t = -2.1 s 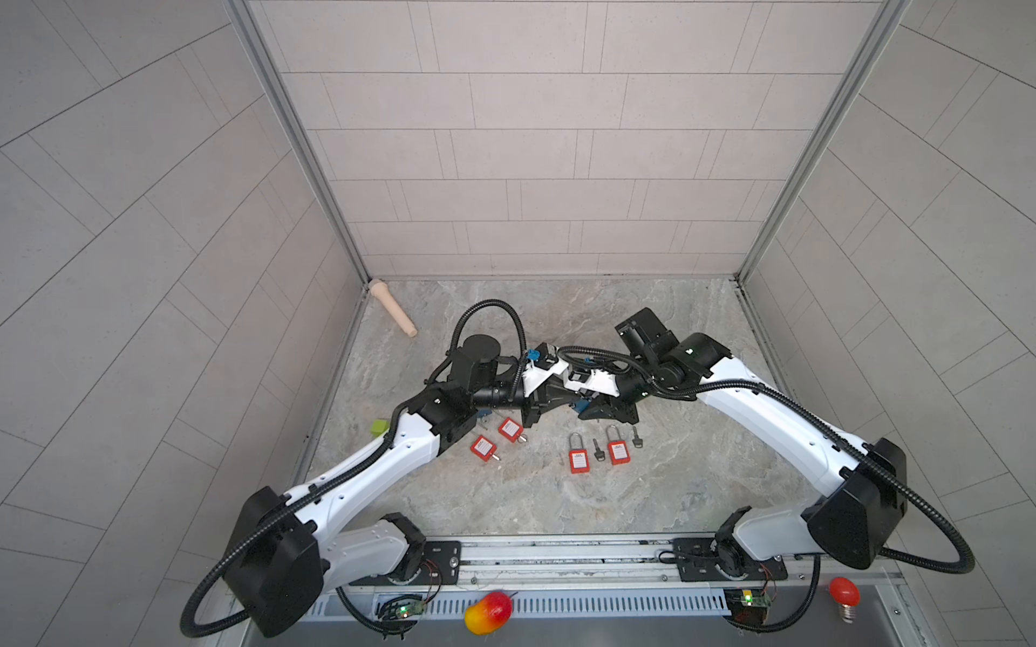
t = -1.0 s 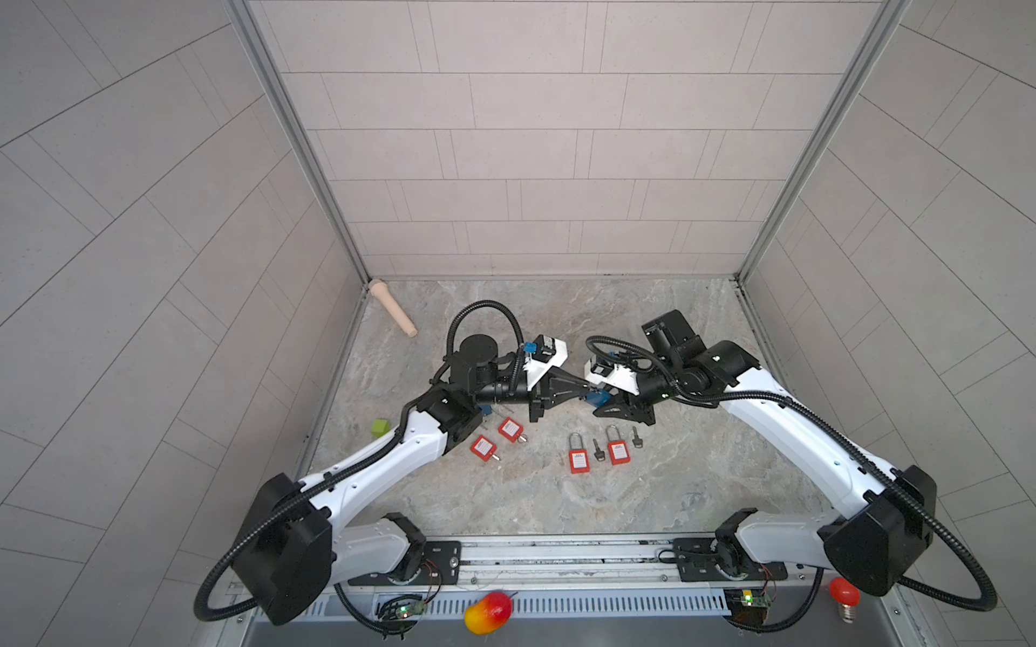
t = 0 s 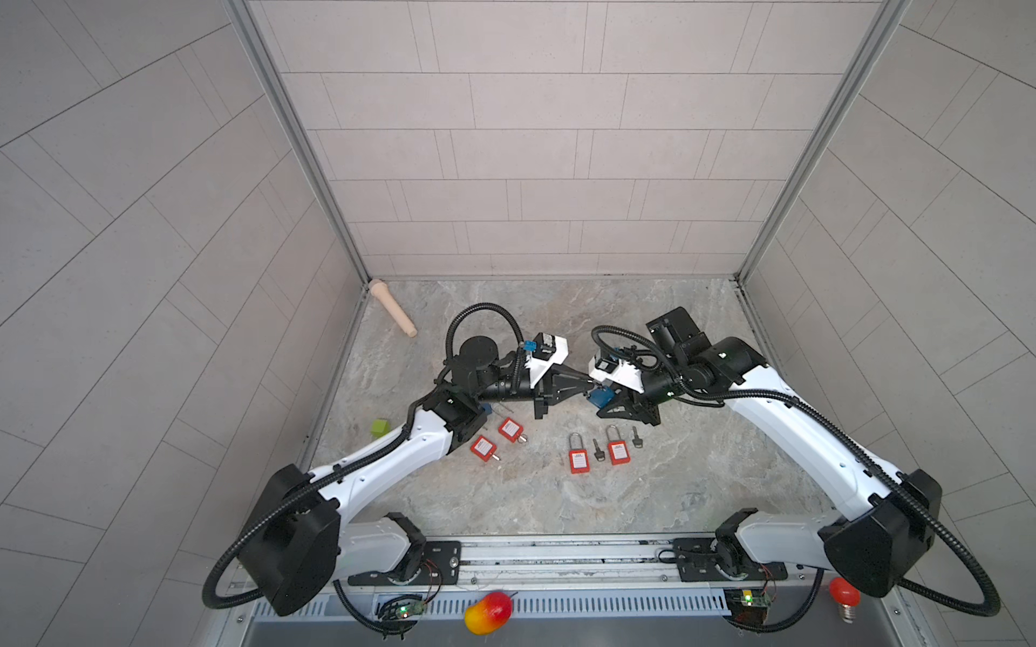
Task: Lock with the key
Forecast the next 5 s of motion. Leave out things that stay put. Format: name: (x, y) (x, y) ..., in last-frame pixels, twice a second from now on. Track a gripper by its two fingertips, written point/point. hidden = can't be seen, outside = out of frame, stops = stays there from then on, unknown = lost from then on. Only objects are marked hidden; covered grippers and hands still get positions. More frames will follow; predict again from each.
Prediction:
blue padlock: (599, 395) (601, 393) (600, 389) (598, 380) (597, 376) (598, 373) (598, 371) (599, 369) (593, 388) (587, 407) (590, 399)
left gripper: (594, 382)/(594, 387) (598, 380)/(598, 385) (599, 377)/(599, 382) (596, 367)/(596, 372) (596, 364)/(596, 369) (596, 362)/(596, 366) (597, 359)/(597, 364) (597, 356)/(597, 361) (591, 373)/(591, 379) (586, 391)/(584, 397) (587, 385)/(585, 391)
right gripper: (602, 390)/(597, 412) (604, 388)/(599, 412) (603, 384)/(599, 408) (601, 375)/(596, 398) (601, 371)/(594, 394) (601, 369)/(594, 391) (602, 366)/(594, 388) (602, 364)/(594, 385) (601, 369)/(598, 392) (601, 374)/(601, 398) (612, 385)/(609, 410)

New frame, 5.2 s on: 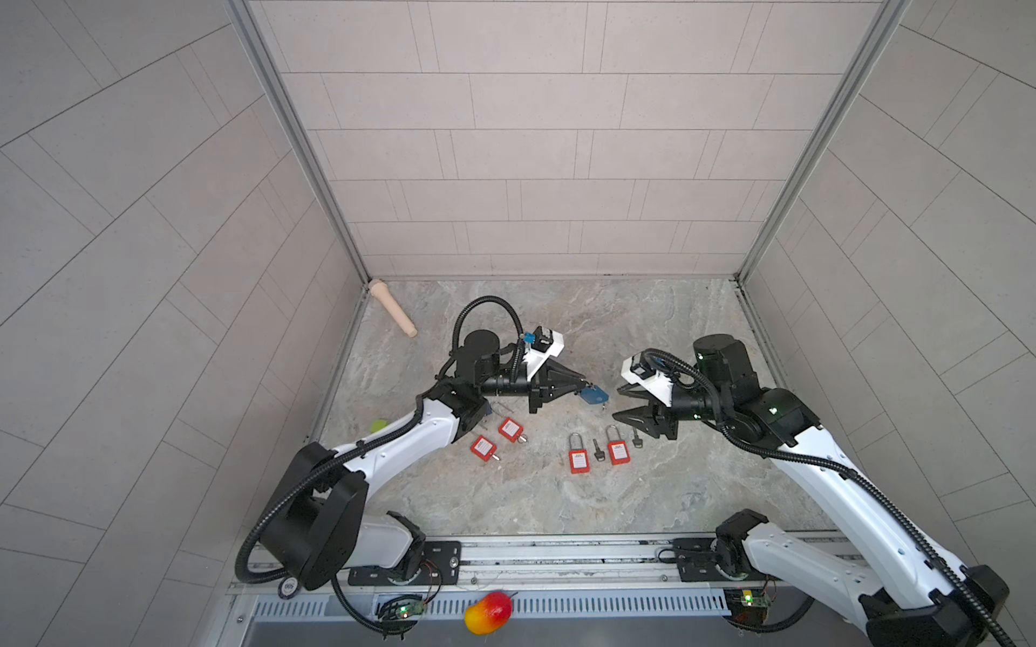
blue padlock: (592, 393) (605, 388) (608, 383) (612, 387) (613, 396) (614, 400) (613, 401) (622, 388) (631, 375) (631, 382) (630, 387)
left gripper: (588, 380)/(586, 387) (596, 377)/(594, 383) (599, 367)/(598, 378) (597, 363)/(597, 382) (593, 373)/(592, 397) (599, 386)/(595, 409) (608, 393)/(603, 404) (613, 382)/(611, 392) (618, 370)/(618, 380) (617, 377)/(617, 387) (607, 369)/(609, 395)
right gripper: (618, 390)/(612, 416) (607, 378)/(602, 400) (610, 377)/(602, 396) (617, 380)/(609, 400) (622, 390)/(614, 412) (623, 394)/(615, 417) (622, 395)/(614, 417) (626, 382)/(618, 406) (630, 369)/(622, 395) (633, 375)/(623, 393) (635, 380)/(625, 400)

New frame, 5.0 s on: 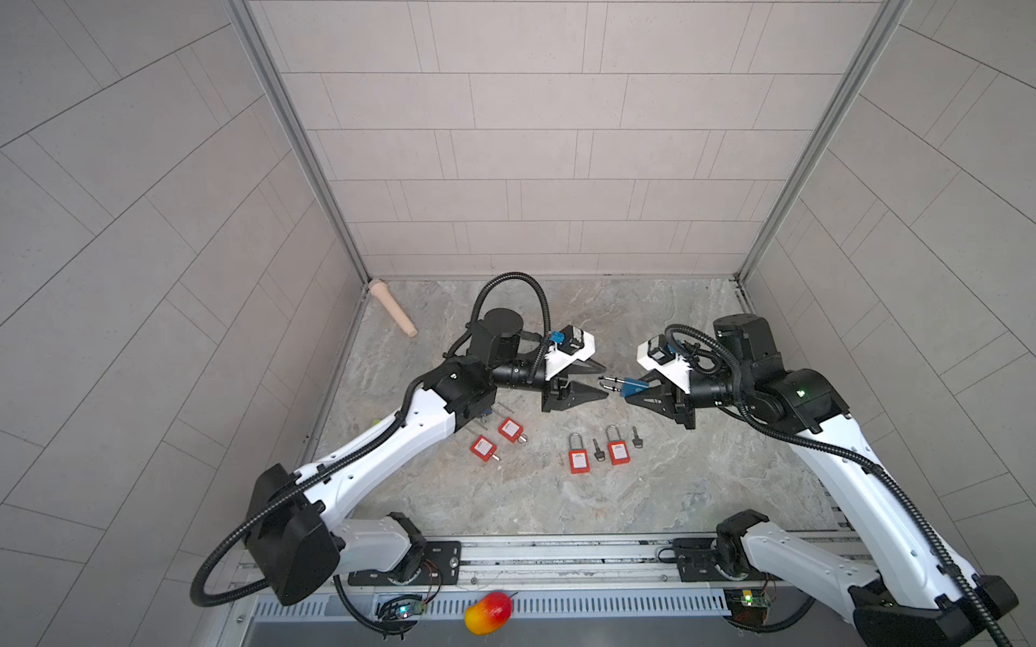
blue padlock: (630, 387) (629, 388) (628, 390) (627, 393) (622, 391) (617, 386) (606, 394) (601, 401) (602, 404) (599, 404) (590, 403)
left gripper: (607, 369)/(609, 395) (606, 376)/(607, 394) (606, 382)/(606, 393) (607, 385)/(607, 393) (606, 383)/(606, 391) (604, 378)/(604, 385) (593, 386)/(593, 392) (586, 393)/(586, 399) (587, 396)/(587, 402) (585, 396)/(584, 403) (578, 395)/(576, 402)
right gripper: (635, 380)/(625, 400) (634, 381)/(625, 401) (632, 384)/(624, 402) (630, 387)/(621, 405) (626, 384)/(617, 404) (620, 380)/(612, 398) (622, 391)/(618, 407) (624, 401)/(622, 414) (622, 404)/(620, 413) (623, 406)/(622, 413) (632, 409)/(630, 414)

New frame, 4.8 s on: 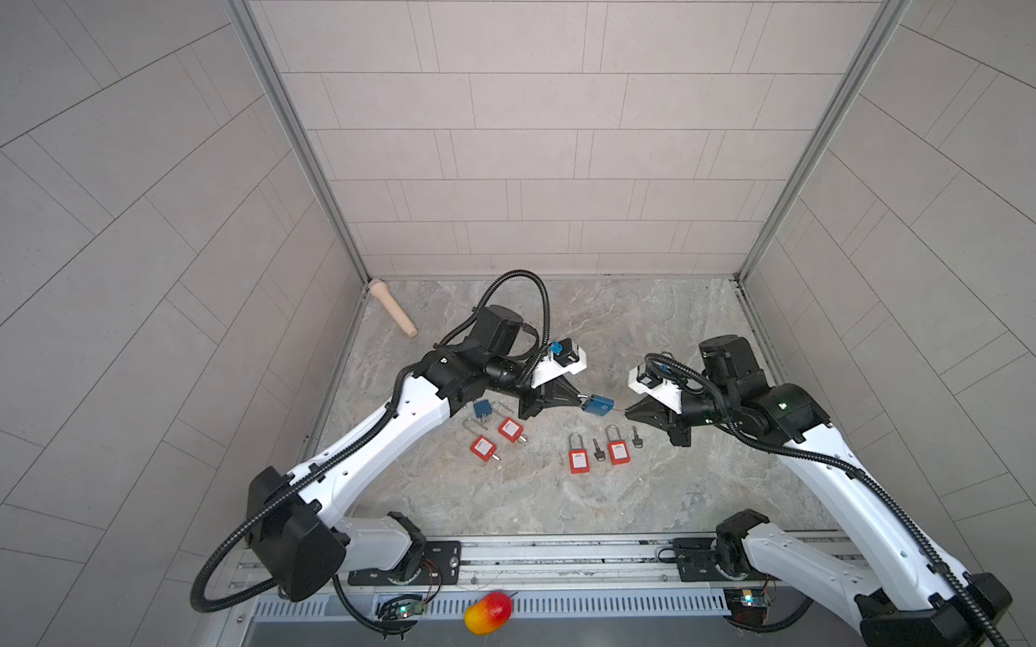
blue padlock: (596, 404) (578, 401) (571, 405) (574, 414) (574, 421) (571, 422) (571, 422) (571, 422) (571, 422) (571, 422) hidden
left gripper: (583, 396)/(581, 403) (568, 393)/(565, 400) (565, 395)/(560, 400) (571, 403)/(565, 406) (573, 408)/(567, 410) (575, 402)/(560, 404) (531, 348)/(516, 359) (505, 352)/(487, 375) (501, 361)/(481, 388) (494, 362)/(476, 393) (468, 359)/(456, 390)
right gripper: (626, 409)/(625, 414) (643, 408)/(641, 412) (648, 408)/(646, 413) (637, 421)/(636, 428) (629, 423)/(629, 431) (625, 425)/(625, 433) (606, 414)/(605, 422) (573, 414)/(578, 426) (573, 417)/(579, 428) (551, 418)/(560, 430) (516, 425)/(530, 438)

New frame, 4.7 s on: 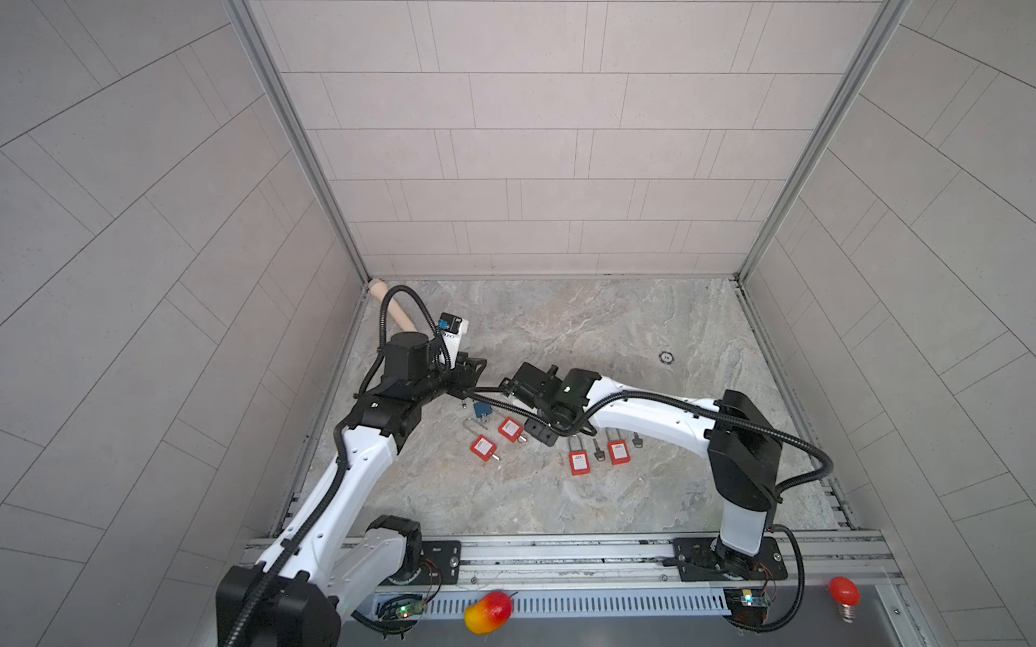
red padlock with key: (510, 429) (509, 430) (508, 431) (508, 433) (508, 433) (508, 431) hidden hidden (555, 391) (554, 394) (553, 400)
left gripper: (487, 361)/(471, 393) (459, 359)/(449, 389) (442, 357)/(435, 386) (443, 355)/(437, 384) (446, 354)/(440, 383) (447, 353)/(442, 383) (447, 350)/(442, 382) (448, 350)/(444, 382) (479, 355)/(468, 384) (513, 366)/(513, 389) (525, 379)/(531, 396)
right gripper: (528, 425)/(539, 438) (511, 425)/(525, 438) (499, 424)/(516, 438) (496, 422)/(514, 437) (496, 422)/(515, 436) (499, 424)/(517, 437) (498, 427)/(515, 438) (503, 425)/(521, 436) (538, 402)/(545, 418) (555, 388)/(554, 408) (554, 394)/(554, 415)

